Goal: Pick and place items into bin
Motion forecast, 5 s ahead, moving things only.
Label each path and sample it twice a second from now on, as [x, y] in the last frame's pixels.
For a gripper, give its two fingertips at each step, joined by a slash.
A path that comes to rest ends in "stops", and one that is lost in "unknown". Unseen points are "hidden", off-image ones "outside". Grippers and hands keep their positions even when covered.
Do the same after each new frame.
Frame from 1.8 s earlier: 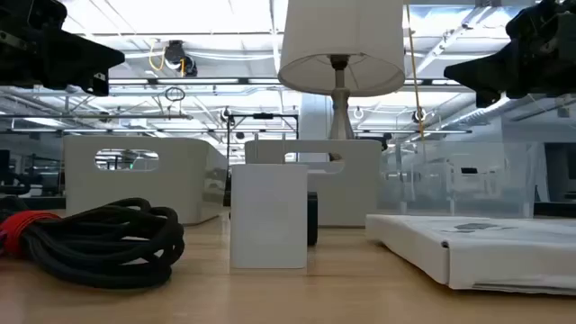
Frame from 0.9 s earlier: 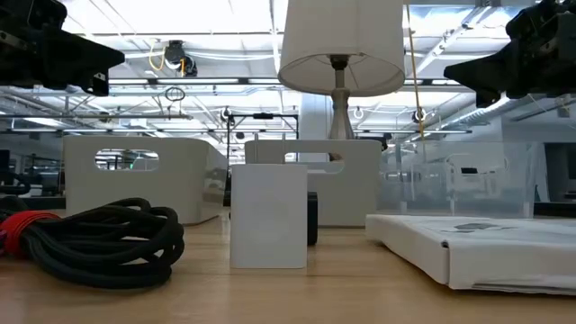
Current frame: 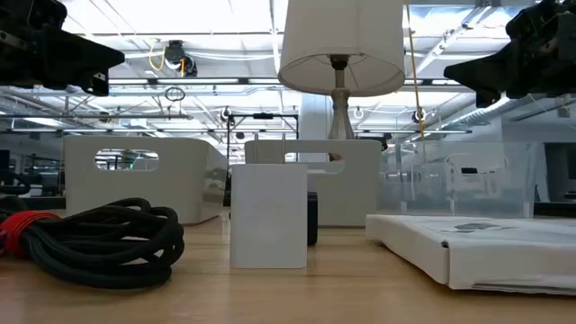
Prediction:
robot's left gripper: [122, 57]/[121, 57] [122, 57]/[121, 57] [122, 57]/[121, 57] [122, 57]/[121, 57] [122, 57]/[121, 57] [122, 55]/[121, 55] [136, 59]/[135, 58] [144, 65]/[143, 64] [204, 65]/[203, 65] [219, 91]/[199, 78] [166, 181]/[82, 167]

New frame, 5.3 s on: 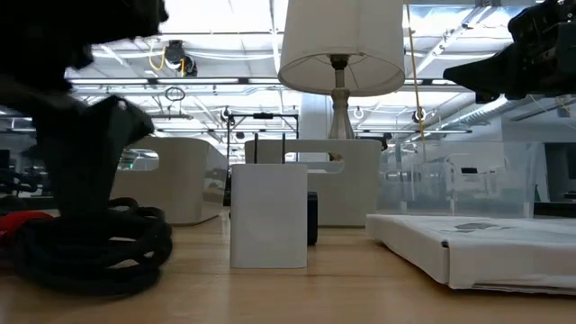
black coiled cable with red strap: [79, 247] [87, 217] [95, 187] [122, 160] [150, 132] [161, 129] [151, 150] [153, 163] hidden hidden hidden
robot's left gripper: [97, 246]/outside [121, 254]/[12, 278] [113, 203]/[100, 203] [220, 16]/[220, 12] [224, 91]/[226, 90] [195, 137]/[198, 137] [186, 163]/[189, 164] [189, 170]/[192, 170] [190, 178]/[196, 180] [176, 129]/[184, 126] [93, 100]/[77, 93]

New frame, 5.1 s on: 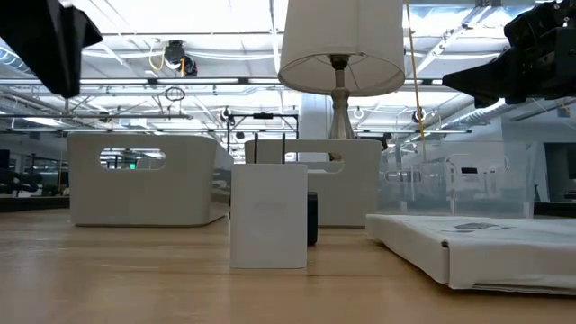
red bundled cable: hidden hidden hidden hidden [40, 153] [118, 61] [164, 75] [165, 116] [157, 157] hidden hidden
robot's left gripper: [75, 97]/[66, 93] [34, 105]/[21, 101] outside outside outside [154, 37]/[153, 34] [202, 77]/[203, 76] [187, 113]/[188, 113] [182, 163]/[184, 163] [183, 180]/[187, 181] [183, 165]/[196, 169]

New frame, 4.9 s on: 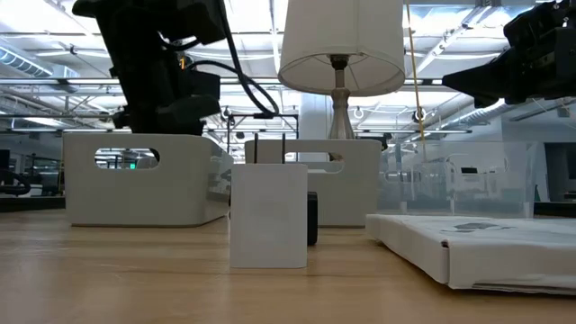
small black cable with plug: hidden hidden hidden hidden hidden hidden hidden hidden hidden [130, 79] [167, 130]
robot's left gripper: [180, 176]/[192, 179] [176, 153]/[193, 153] [186, 103]/[186, 87] [81, 62]/outside outside outside outside outside outside [175, 68]/[175, 67] [187, 145]/[187, 146]

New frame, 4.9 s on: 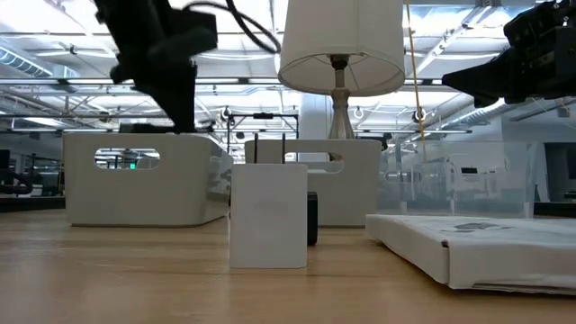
robot's left gripper: [189, 132]/[189, 132] [183, 174]/[183, 175] [182, 173]/[188, 178] [202, 62]/[203, 62] [188, 41]/[188, 41] [174, 44]/[174, 43] [189, 66]/[188, 65] [190, 75]/[190, 75] [190, 76]/[190, 76] [190, 79]/[189, 79] [189, 81]/[189, 81]
robot's right gripper: [445, 96]/[445, 96] [445, 96]/[445, 96] [445, 96]/[445, 96] [445, 96]/[445, 96] [445, 95]/[445, 95] [455, 82]/[454, 82] [452, 32]/[425, 47] outside/[373, 14] outside/[311, 1] [301, 41]/[233, 78] [281, 83]/[221, 107]

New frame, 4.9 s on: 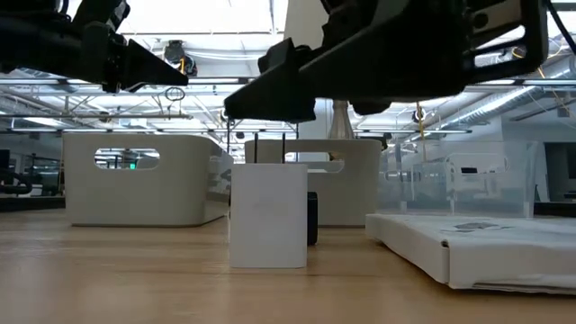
white wall charger: [268, 213] [268, 213] [259, 212] [259, 212] [259, 212] [259, 212] [259, 212] [259, 212] [265, 171] [274, 103] [306, 68]
black cube charger: [294, 219] [294, 219] [294, 219] [294, 219] [294, 219] [294, 219] [294, 219] [299, 214] [305, 212] [309, 216] [311, 217]
robot's left gripper: [190, 80]/[189, 80] [188, 90]/[187, 90] [187, 92]/[186, 92] [182, 88]/[181, 87] [199, 53]/[198, 53] [218, 76]/[211, 70] [239, 156]/[218, 134] [261, 180]/[256, 153] [280, 233]/[277, 227] [266, 198]/[252, 193] [322, 65]/[324, 63]
robot's right gripper: [281, 84]/[222, 109] [270, 111]/[220, 123] [247, 81]/[220, 90] outside [399, 48]/[399, 48] [435, 41]/[435, 41] [435, 41]/[435, 41] [435, 37]/[434, 37] [435, 37]/[435, 37] [435, 38]/[435, 38] [435, 43]/[435, 43]

